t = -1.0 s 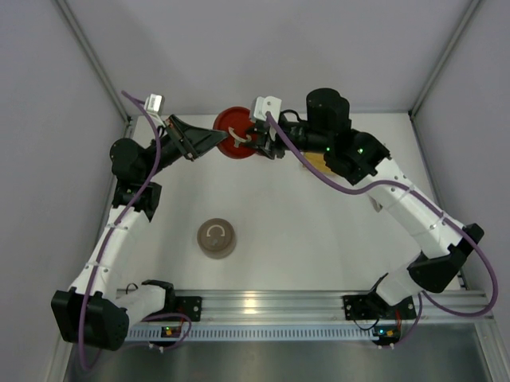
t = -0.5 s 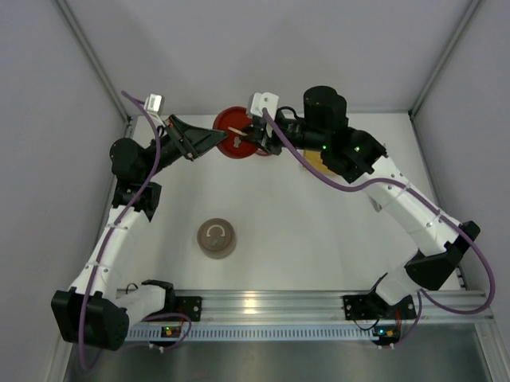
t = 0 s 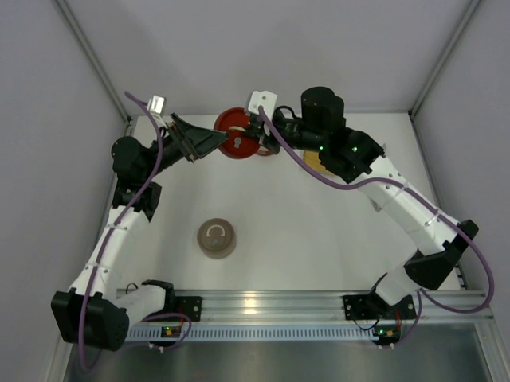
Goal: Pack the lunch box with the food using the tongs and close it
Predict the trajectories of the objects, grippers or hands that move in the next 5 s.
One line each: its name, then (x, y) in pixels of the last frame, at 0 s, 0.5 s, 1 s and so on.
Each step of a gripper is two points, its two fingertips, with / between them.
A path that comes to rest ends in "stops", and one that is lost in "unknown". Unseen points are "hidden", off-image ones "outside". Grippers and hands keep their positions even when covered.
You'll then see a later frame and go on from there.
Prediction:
red round lid: (238, 133) (259, 118) (266, 132) (263, 134) (265, 140) (279, 190) (292, 223) (288, 225) stops
red round lunch box container: (265, 143) (265, 143) (265, 143) (263, 141) (265, 146) (279, 196) (292, 228) (288, 229) stops
robot's left gripper: (225, 137)/(227, 132) (170, 128)/(192, 124) (173, 156)/(197, 156) (173, 155)/(197, 157) (176, 157)/(199, 159) (176, 162)/(200, 165) (178, 171)/(201, 172) (176, 171)/(199, 172) (174, 172)/(198, 172) (175, 173)/(198, 172) (179, 173)/(202, 176)
robot's right gripper: (241, 133)/(241, 131) (262, 115)/(262, 114) (268, 130)/(269, 129) (263, 132)/(264, 132) (264, 138)/(264, 137) (278, 182)/(279, 181) (293, 222)/(293, 221) (290, 222)/(291, 221) (285, 222)/(287, 221) (281, 228)/(292, 220) (286, 219)/(304, 202)

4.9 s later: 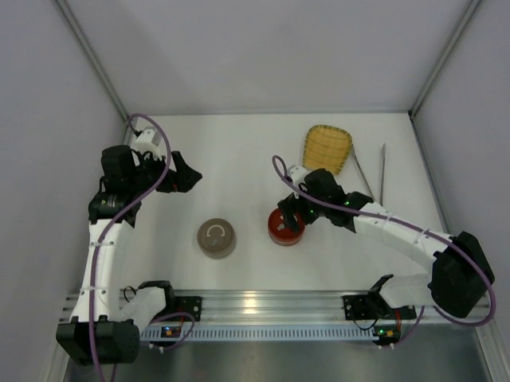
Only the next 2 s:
red round lid: (285, 224) (286, 223) (281, 232) stops
red round lunch box container: (285, 228) (286, 228) (281, 236) stops
brown round lidded container: (217, 238) (217, 238) (218, 238) (229, 240) (234, 242)
robot's left gripper: (177, 173)/(201, 174) (189, 207)/(205, 214) (199, 231)/(208, 238) (215, 232)/(221, 237) (213, 216)/(228, 230)
robot's right gripper: (285, 222)/(304, 206) (289, 215)/(303, 202) (287, 225)/(292, 220) (285, 228)/(291, 223) (286, 222)/(297, 209)

